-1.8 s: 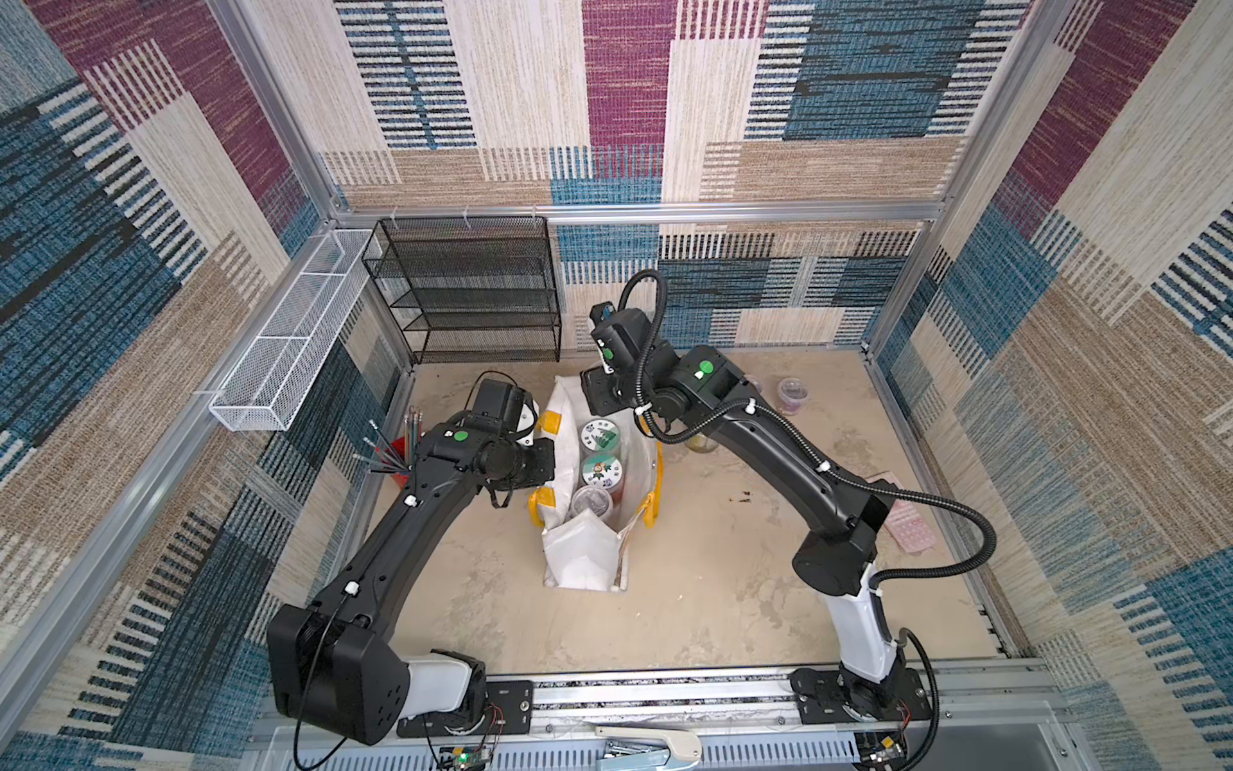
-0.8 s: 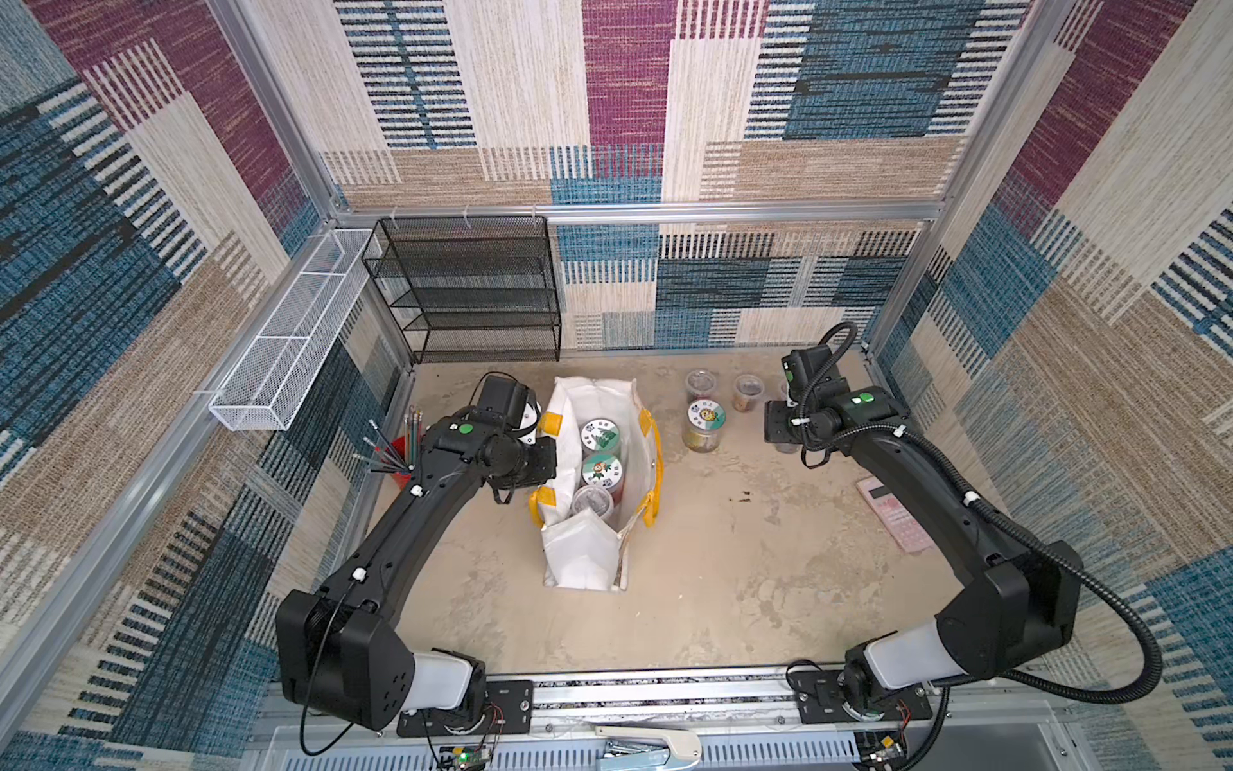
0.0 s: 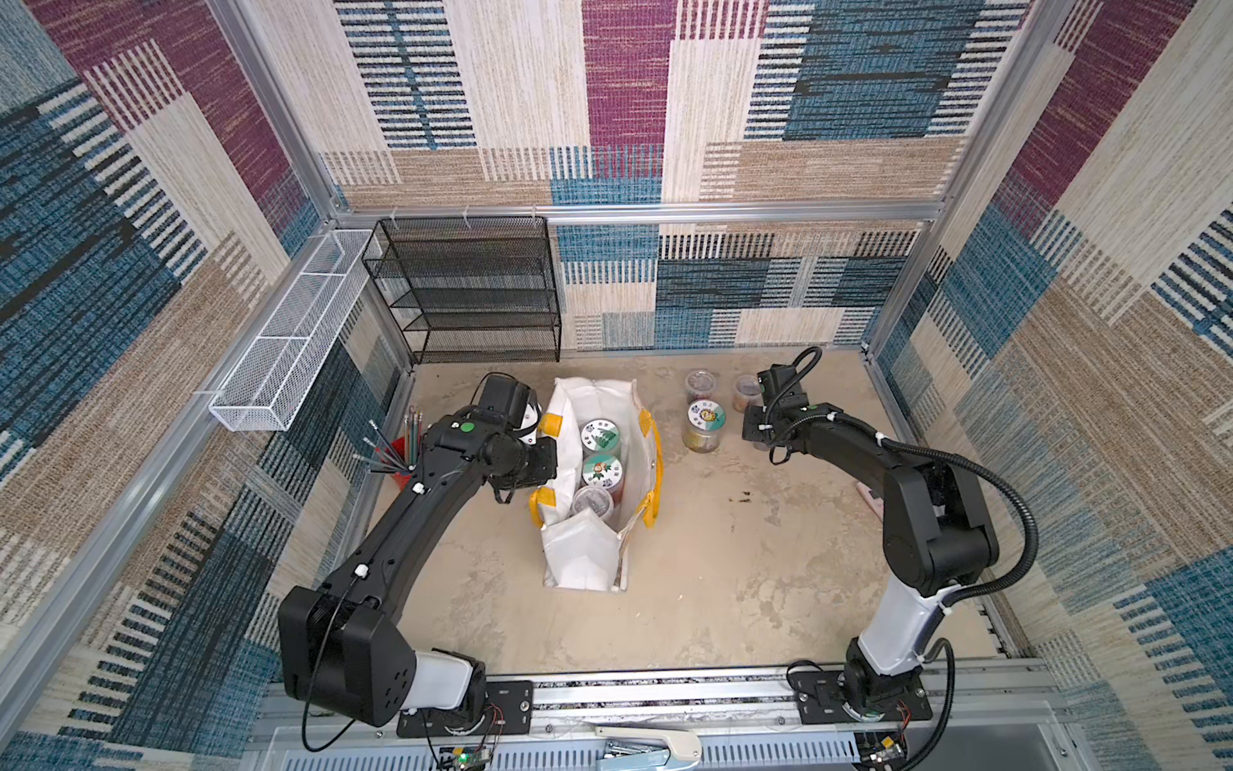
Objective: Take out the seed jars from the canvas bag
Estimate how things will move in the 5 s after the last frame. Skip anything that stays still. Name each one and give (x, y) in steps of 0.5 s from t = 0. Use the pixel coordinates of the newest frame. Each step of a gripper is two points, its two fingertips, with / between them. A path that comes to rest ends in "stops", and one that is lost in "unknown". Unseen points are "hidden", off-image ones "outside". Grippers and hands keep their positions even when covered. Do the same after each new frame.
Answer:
robot's right gripper: (750, 424)/(779, 427) (746, 425)/(774, 429) (741, 422)/(768, 427) (740, 399)/(783, 409) (729, 368)/(777, 372) (576, 432)/(619, 409) (597, 506)/(634, 482) (596, 532)/(632, 503) (586, 531)/(626, 502) (581, 526)/(617, 501) (587, 511)/(608, 497)

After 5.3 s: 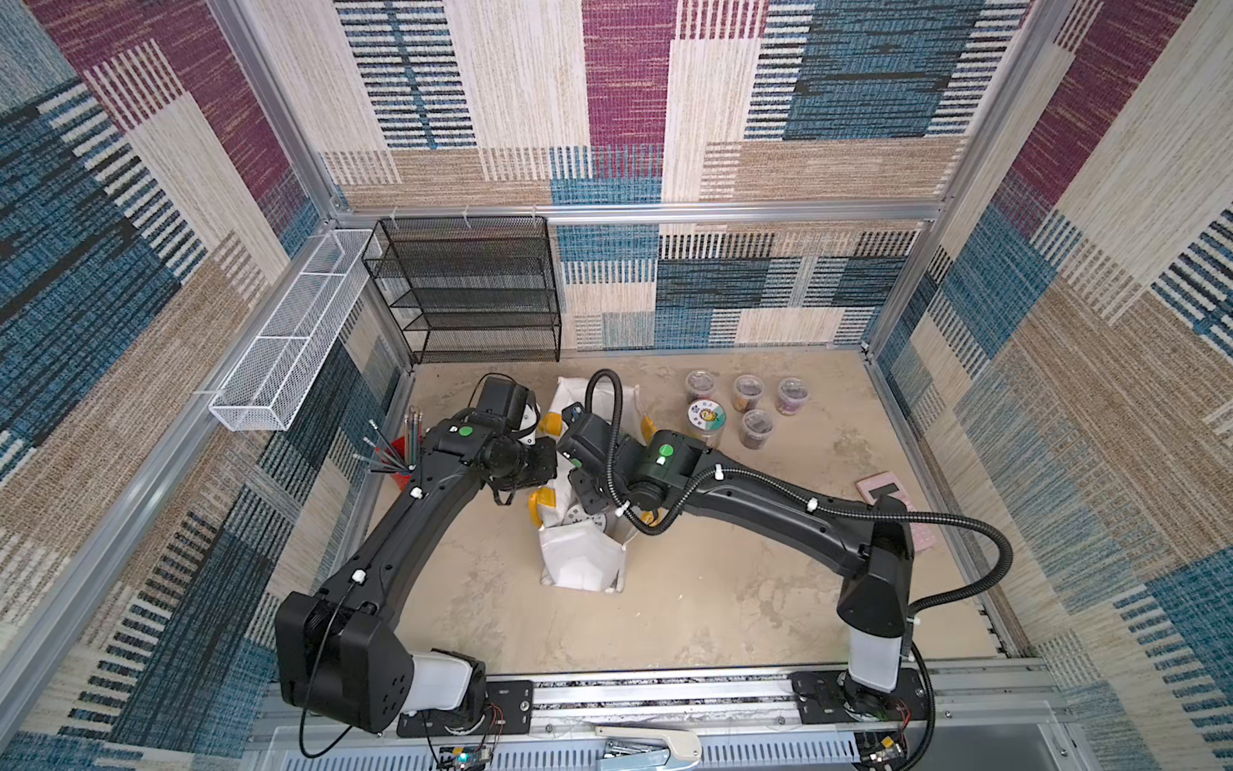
seed jar with white printed lid: (584, 517) (584, 517) (583, 518) (583, 524) (583, 520) (570, 511) (564, 506) stops
robot's left gripper: (551, 472)/(551, 471) (551, 470)/(551, 470) (552, 471)/(552, 471) (552, 469)/(552, 469) (552, 444)/(552, 443) (550, 425)/(551, 425) (554, 436)/(555, 436) stops
robot's right gripper: (581, 481)/(601, 469) (596, 448)/(621, 435) (610, 533)/(637, 516) (608, 535)/(647, 519) (604, 500)/(647, 493) (602, 498)/(644, 496) (606, 493)/(644, 494) (596, 496)/(618, 496) (601, 476)/(613, 476) (593, 506)/(631, 503) (592, 518)/(616, 516)

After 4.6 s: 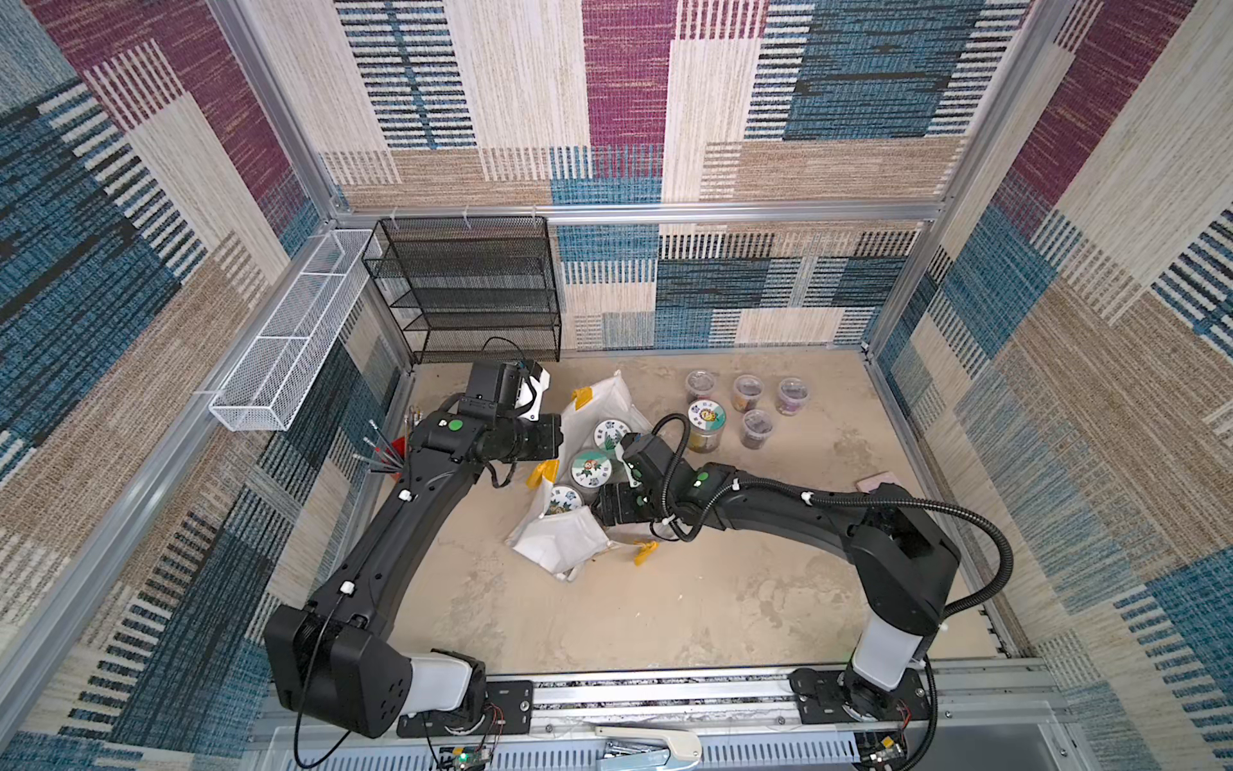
robot's left gripper: (561, 438)/(561, 438) (561, 439)/(561, 439) (562, 440)/(562, 440) (563, 442)/(563, 442) (566, 440)/(566, 440) (580, 441)/(580, 441) (587, 449)/(587, 449) (597, 456)/(597, 456) stops
robot's right gripper: (593, 509)/(630, 506) (595, 516)/(611, 514) (605, 463)/(614, 462) (595, 503)/(634, 495) (600, 509)/(616, 505) (611, 461)/(617, 460) (622, 503)/(657, 496) (616, 504)/(650, 506) (609, 507)/(640, 511) (610, 496)/(620, 498) (626, 485)/(632, 485)

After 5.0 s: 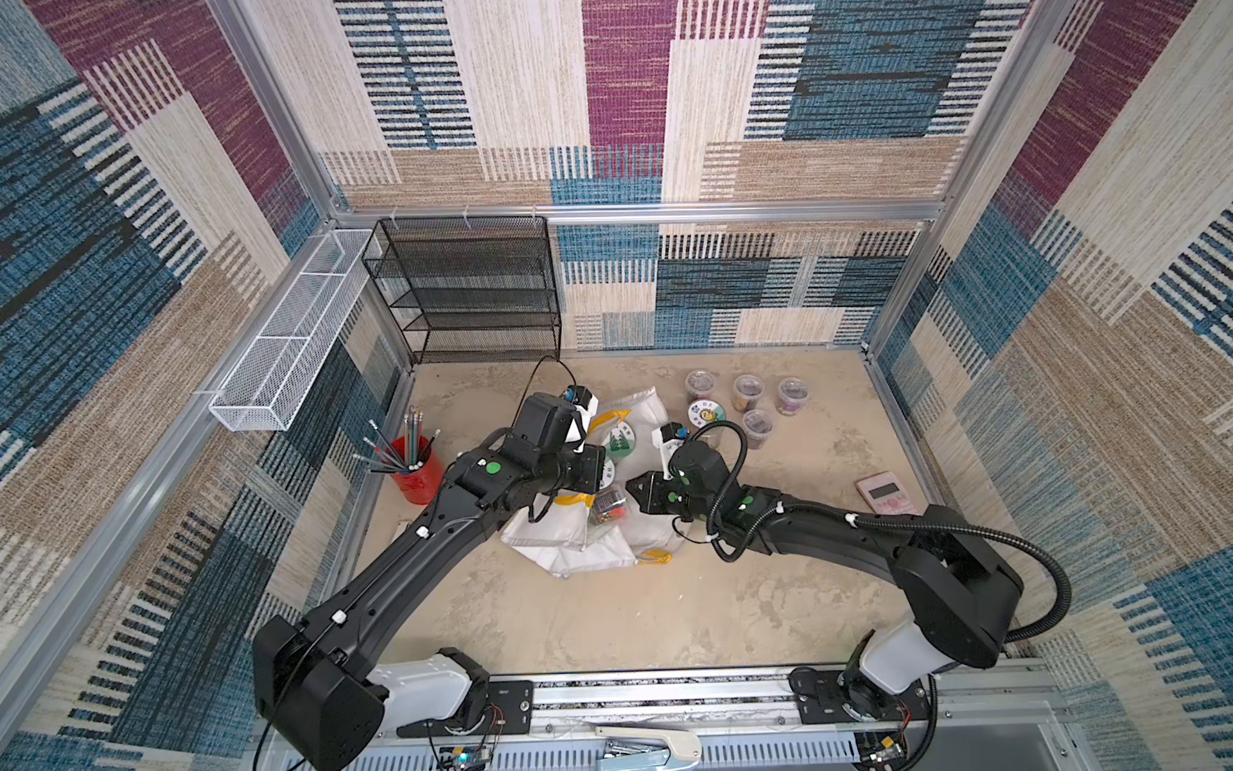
robot's right gripper: (626, 485)/(632, 485) (594, 508)/(633, 502) (589, 509)/(613, 503) (617, 492)/(630, 489) (590, 501)/(631, 492) (580, 499)/(617, 491) (608, 486)/(625, 482) (598, 503)/(639, 490) (576, 502)/(621, 492) (579, 511)/(615, 502) (594, 501)/(618, 495)

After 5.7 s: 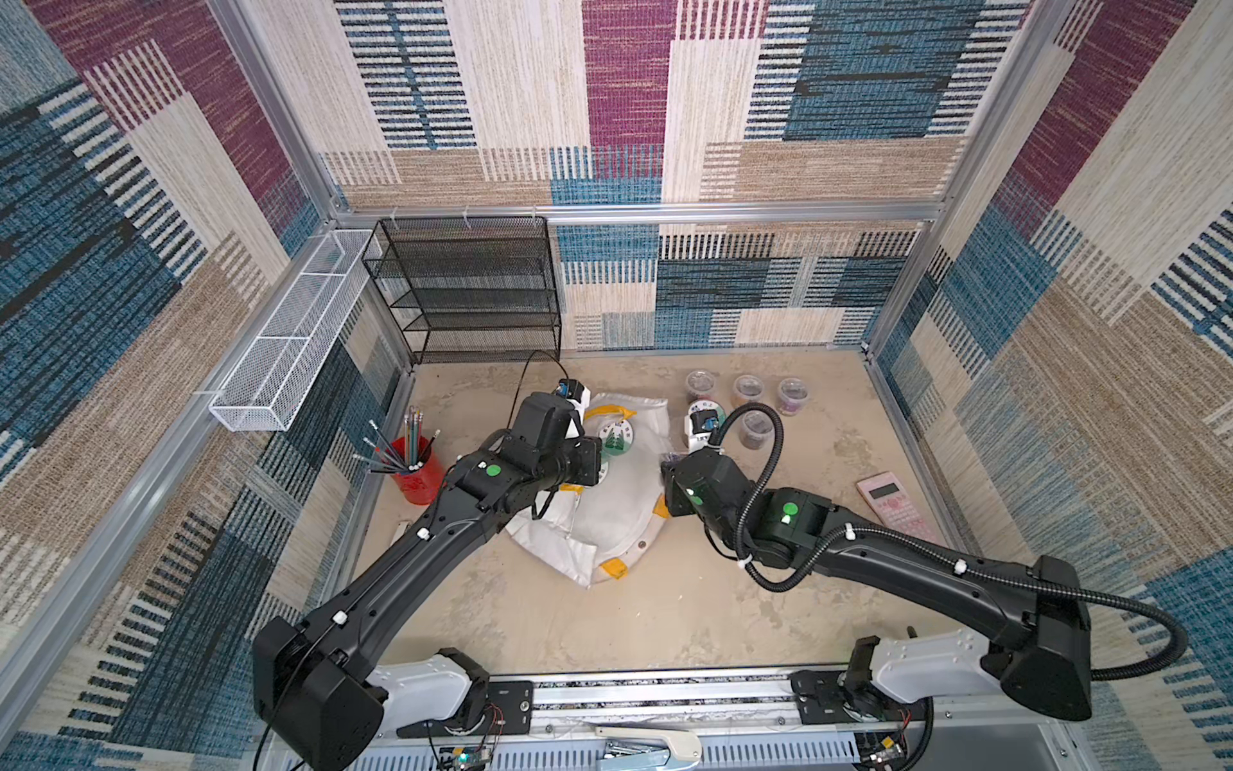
robot's right gripper: (664, 466)/(692, 463) (747, 462)/(775, 460) (755, 485)/(780, 477) (749, 493)/(781, 479) (708, 485)/(753, 475) (690, 468)/(739, 464) (638, 455)/(673, 458) (592, 479)/(625, 485) (567, 457)/(603, 467) (559, 457)/(593, 468) (559, 455)/(587, 463)

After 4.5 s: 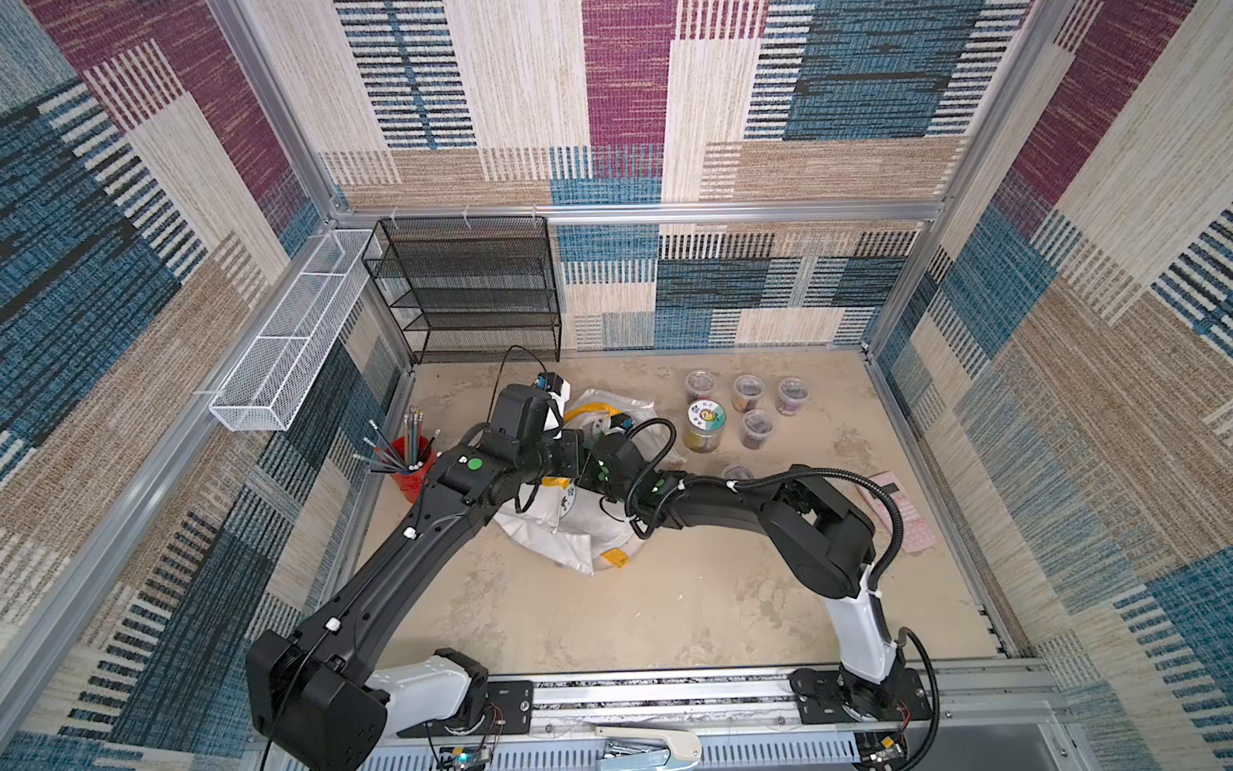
large seed jar with green and white lid: hidden hidden (601, 445) (632, 441) (734, 418) hidden (813, 436) (803, 436) stops
robot's right gripper: (559, 457)/(593, 468) (559, 455)/(587, 463) (571, 448)/(604, 453) (612, 451)/(648, 452) (715, 424)/(758, 428) (801, 427)/(847, 436) (805, 425)/(846, 436) (792, 430)/(831, 440) (787, 427)/(825, 437) (801, 372)/(848, 389) (745, 412)/(783, 426)

